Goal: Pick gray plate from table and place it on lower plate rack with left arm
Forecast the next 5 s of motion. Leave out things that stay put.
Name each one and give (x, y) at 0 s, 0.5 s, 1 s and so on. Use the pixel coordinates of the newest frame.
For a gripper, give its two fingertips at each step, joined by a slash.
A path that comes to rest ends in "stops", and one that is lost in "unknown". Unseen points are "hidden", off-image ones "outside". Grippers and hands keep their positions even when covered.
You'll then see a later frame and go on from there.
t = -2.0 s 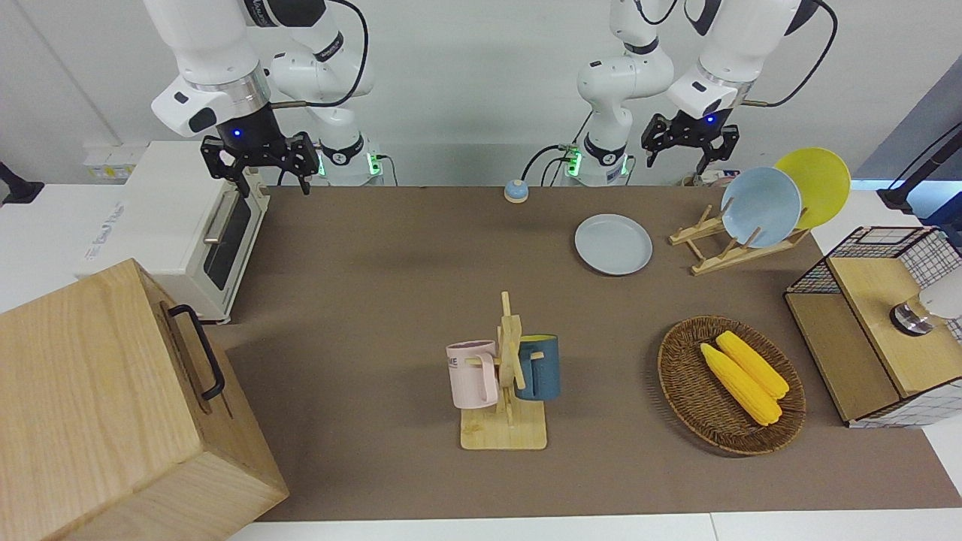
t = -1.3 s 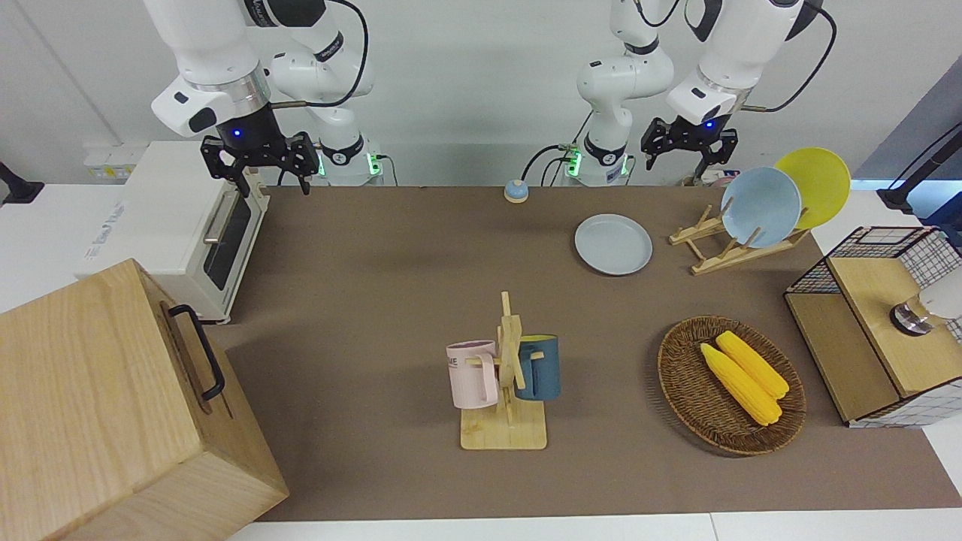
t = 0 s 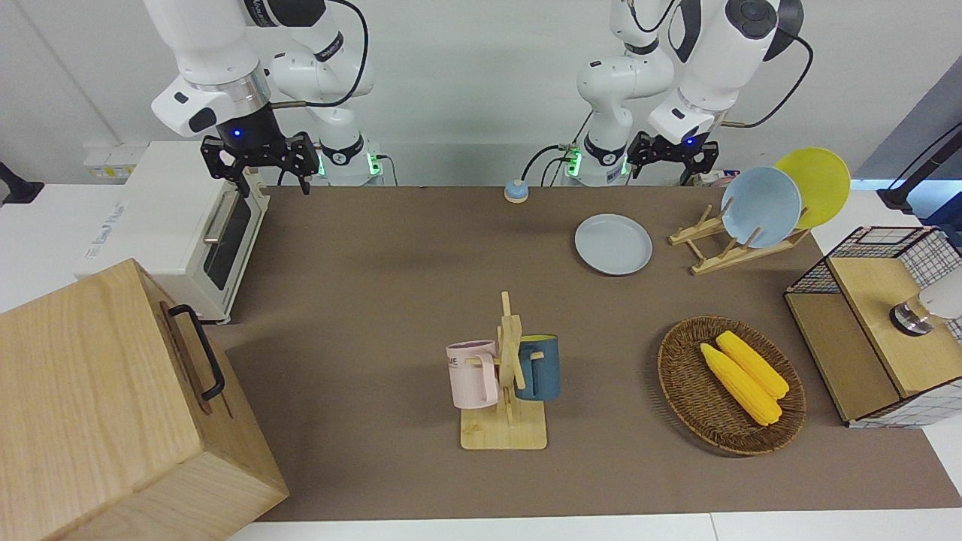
robot's left gripper: (637, 176)/(681, 182) (627, 200)/(669, 206) (623, 219)/(662, 224) (619, 235)/(656, 239) (618, 247)/(655, 250) (629, 254)/(665, 258) (626, 256)/(662, 261) (625, 260)/(660, 264) (628, 262)/(652, 265) (636, 264)/(643, 265) (639, 264)/(640, 264)

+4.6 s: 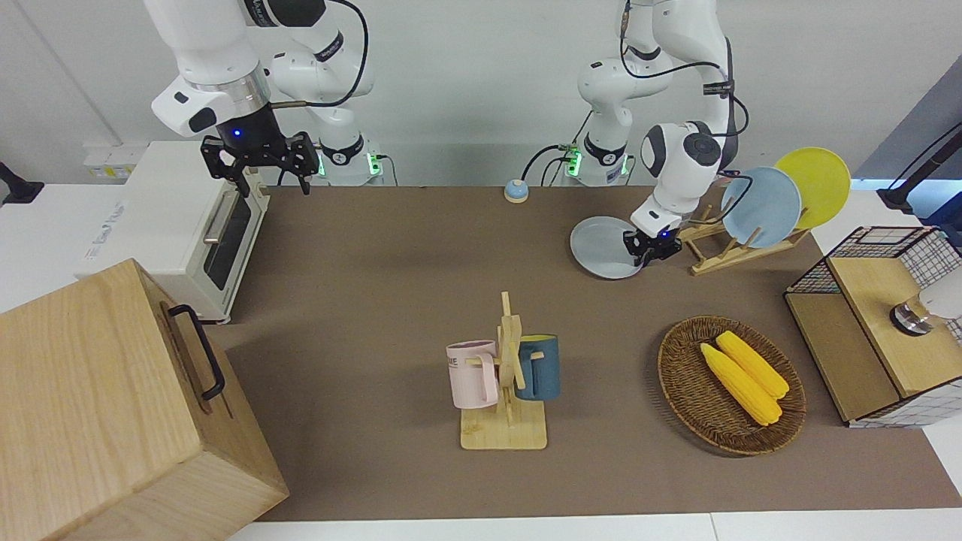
gray plate: (609, 246) (610, 239) (611, 231) (616, 206) (625, 178) (645, 171) (663, 170) (679, 171) (689, 179) (700, 187) (707, 198)
robot's left gripper: (637, 264)/(642, 265) (639, 263)/(640, 263) (646, 242)/(646, 242) (656, 205)/(657, 205) (667, 177)/(667, 177) (688, 163)/(689, 163) (703, 154)/(704, 154) (714, 144)/(714, 144) (722, 142)/(723, 142) (723, 149)/(723, 149) (729, 160)/(730, 160)

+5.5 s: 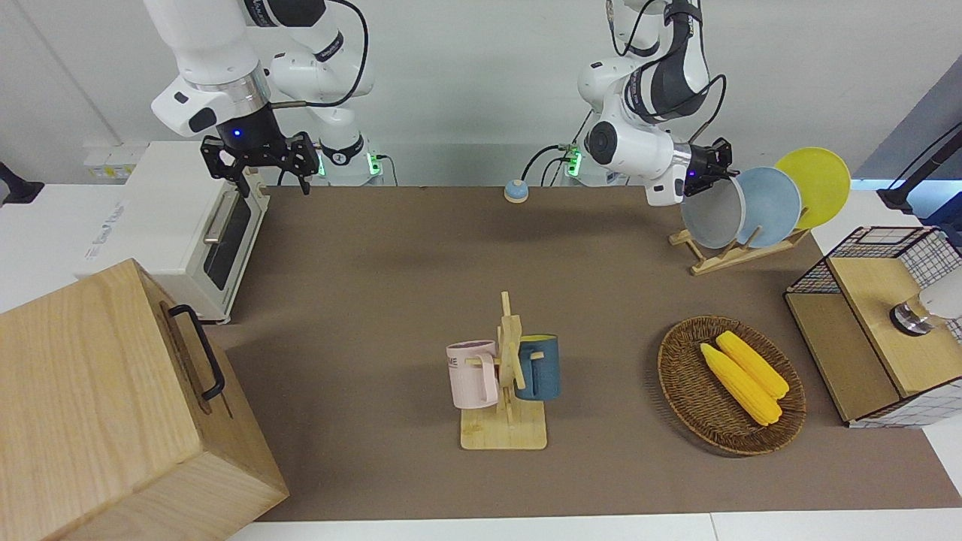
robot's left gripper: (731, 175)/(732, 174) (733, 186)/(733, 186) (730, 192)/(730, 192) (723, 200)/(735, 186) (714, 209)/(740, 176) (699, 211)/(727, 175) (653, 215)/(686, 184) (638, 214)/(680, 199) (654, 204)/(698, 198) (656, 190)/(703, 186) (653, 184)/(702, 184)

